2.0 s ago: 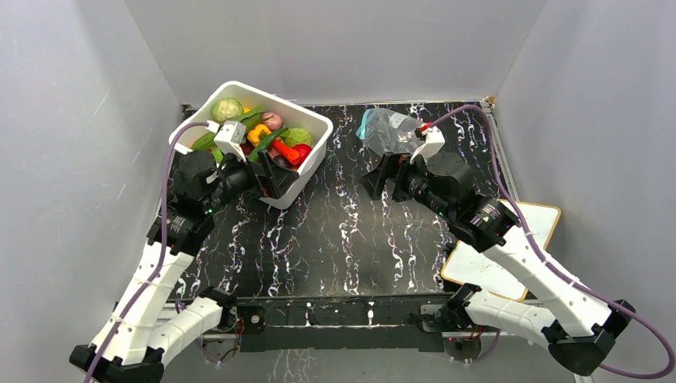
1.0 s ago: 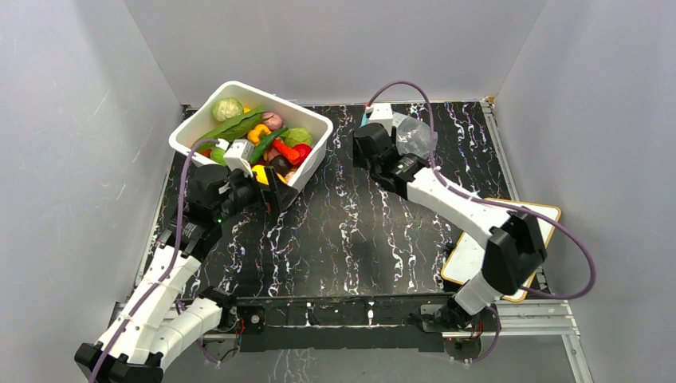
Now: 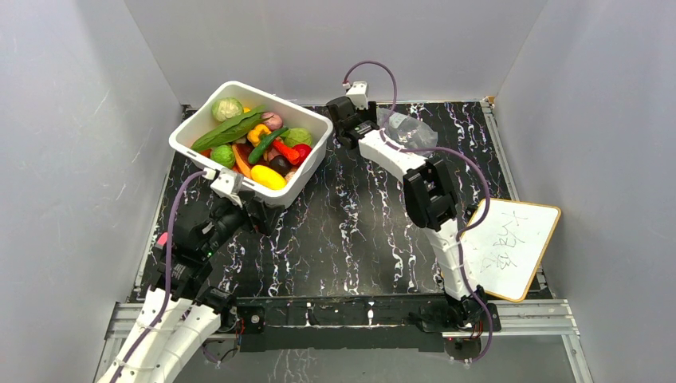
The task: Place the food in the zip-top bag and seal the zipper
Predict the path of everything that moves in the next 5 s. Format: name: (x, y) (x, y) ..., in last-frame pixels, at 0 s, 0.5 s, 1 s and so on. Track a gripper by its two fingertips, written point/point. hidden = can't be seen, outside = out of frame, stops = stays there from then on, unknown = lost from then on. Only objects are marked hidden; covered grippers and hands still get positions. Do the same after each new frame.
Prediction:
clear zip-top bag: (398, 132) (402, 131) (402, 140) (393, 160) (385, 180) (365, 196) (370, 204) (370, 207) (366, 205) stops
robot's left gripper: (258, 192)/(285, 205) (256, 191)/(283, 204) (254, 192)/(282, 202) (272, 188)/(295, 188) (296, 188)/(311, 179) (319, 189)/(331, 179) (329, 194)/(342, 182) (331, 195)/(343, 185) (337, 190)/(337, 190) (341, 183)/(341, 183) (342, 183)/(342, 183)
robot's right gripper: (361, 122)/(374, 122) (367, 124)/(375, 124) (380, 140)/(380, 140) (387, 153)/(387, 153) (387, 168)/(387, 168) (375, 181)/(375, 181) (369, 185)/(369, 185) (366, 193)/(366, 193) (370, 194)/(374, 194) (371, 168)/(384, 168) (380, 174)/(383, 173)

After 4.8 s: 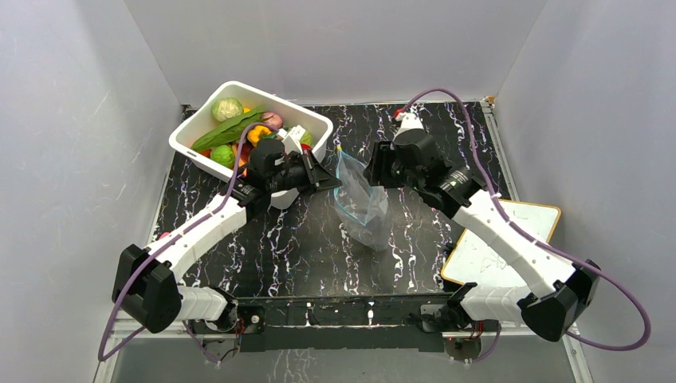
clear zip-top bag: (362, 202) (368, 196) (374, 193) (374, 191) (371, 194) (371, 197) (373, 199) (373, 197) (365, 182) (352, 178) (345, 178)
red-orange carrot: hidden hidden hidden (286, 150) (288, 152) (289, 154) (289, 154) (296, 144) (318, 169) (331, 184) (333, 182)
robot's left gripper: (343, 183)/(343, 183) (334, 183)/(334, 183) (316, 176)/(338, 174) (279, 158)/(303, 155) (281, 154)/(295, 150) (290, 155)/(302, 151) (289, 156)/(298, 154) (297, 159)/(306, 158) (312, 183)/(318, 183) (322, 196)/(325, 196) (327, 197)/(331, 195)
robot's right gripper: (366, 172)/(378, 172) (399, 166)/(399, 166) (396, 163)/(396, 163) (391, 170)/(391, 170) (386, 171)/(386, 171) (386, 172)/(386, 172) (387, 177)/(387, 177) (386, 174)/(386, 174) (382, 154)/(382, 154) (364, 151)/(364, 151) (350, 158)/(350, 158)

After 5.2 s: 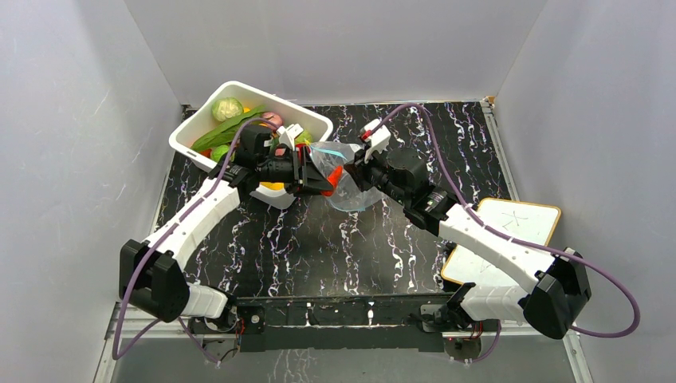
clear zip-top bag: (346, 177) (347, 186) (344, 191) (340, 187) (329, 197) (340, 194) (351, 192) (361, 189) stops
red-orange carrot: (333, 181) (344, 200) (349, 209) (346, 216) (310, 222) (332, 220) (353, 219) (373, 217) stops
robot's left gripper: (328, 191)/(333, 188) (323, 189)/(337, 181) (308, 174)/(326, 169) (317, 186)/(319, 185) (324, 175)/(324, 175) (323, 178)/(326, 177) (298, 173)/(321, 169) (265, 163)/(284, 156) (255, 165)/(274, 157) (257, 174)/(277, 164) (261, 172)/(278, 163)
robot's right gripper: (344, 165)/(344, 165) (343, 168)/(343, 168) (354, 168)/(354, 168) (353, 163)/(353, 163) (357, 178)/(357, 178) (359, 167)/(359, 167) (370, 169)/(370, 169) (378, 171)/(378, 171) stops

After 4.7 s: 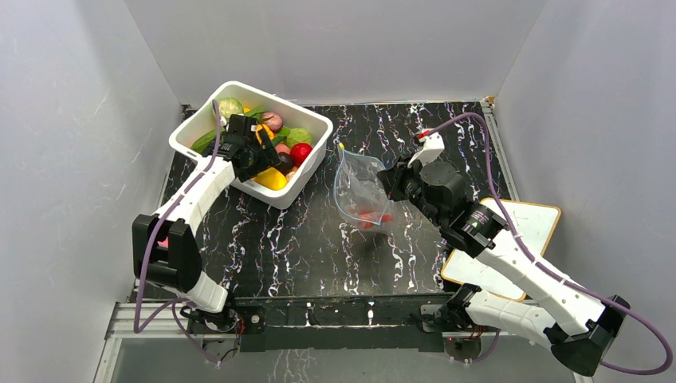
clear zip-top bag: (363, 190) (363, 190) (364, 190) (366, 189) (365, 189) (364, 190) (363, 190) (363, 190) (357, 193) (347, 196) (339, 199)
red-orange carrot: (375, 219) (375, 219) (376, 218) (378, 216) (378, 216) (376, 217) (376, 216) (376, 216) (369, 222) (358, 226) (350, 228)
dark purple plum: (282, 162) (283, 157) (283, 155) (282, 154) (282, 152) (282, 152) (281, 152) (278, 149) (281, 152) (294, 161) (314, 173)
robot's left gripper: (258, 173)/(277, 163) (263, 170)/(278, 163) (263, 173)/(280, 164) (268, 169)/(275, 165) (265, 160)/(274, 156) (266, 152)/(289, 147) (277, 151)/(293, 150) (273, 147)/(289, 146) (275, 148)/(290, 147) (294, 164)/(303, 163) (322, 175)/(328, 177)
robot's right gripper: (379, 173)/(379, 173) (379, 173)/(379, 173) (380, 173)/(380, 173) (382, 172)/(382, 172) (382, 172)/(382, 172) (379, 172)/(379, 172) (379, 171)/(379, 171) (379, 171)/(379, 171) (371, 174)/(371, 174) (357, 173)/(357, 173) (353, 175)/(353, 175)

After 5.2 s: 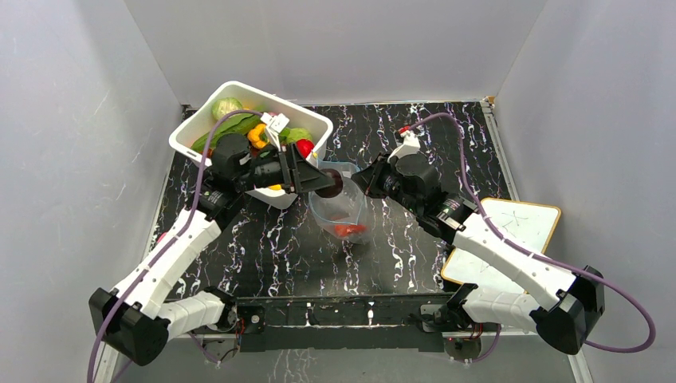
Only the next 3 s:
clear zip-top bag: (339, 200) (344, 203) (347, 202) (358, 204) stops
red-orange carrot: (350, 230) (362, 229) (365, 229) (381, 221) stops
dark purple plum: (328, 183) (342, 216) (346, 222) (359, 223) stops
robot's left gripper: (327, 179)/(333, 181) (331, 186)/(341, 187) (319, 177)/(334, 178) (269, 168)/(298, 167) (253, 168)/(282, 164) (260, 168)/(282, 164) (265, 173)/(285, 169)
robot's right gripper: (353, 176)/(353, 176) (354, 177)/(354, 177) (357, 177)/(357, 177) (363, 179)/(363, 179) stops

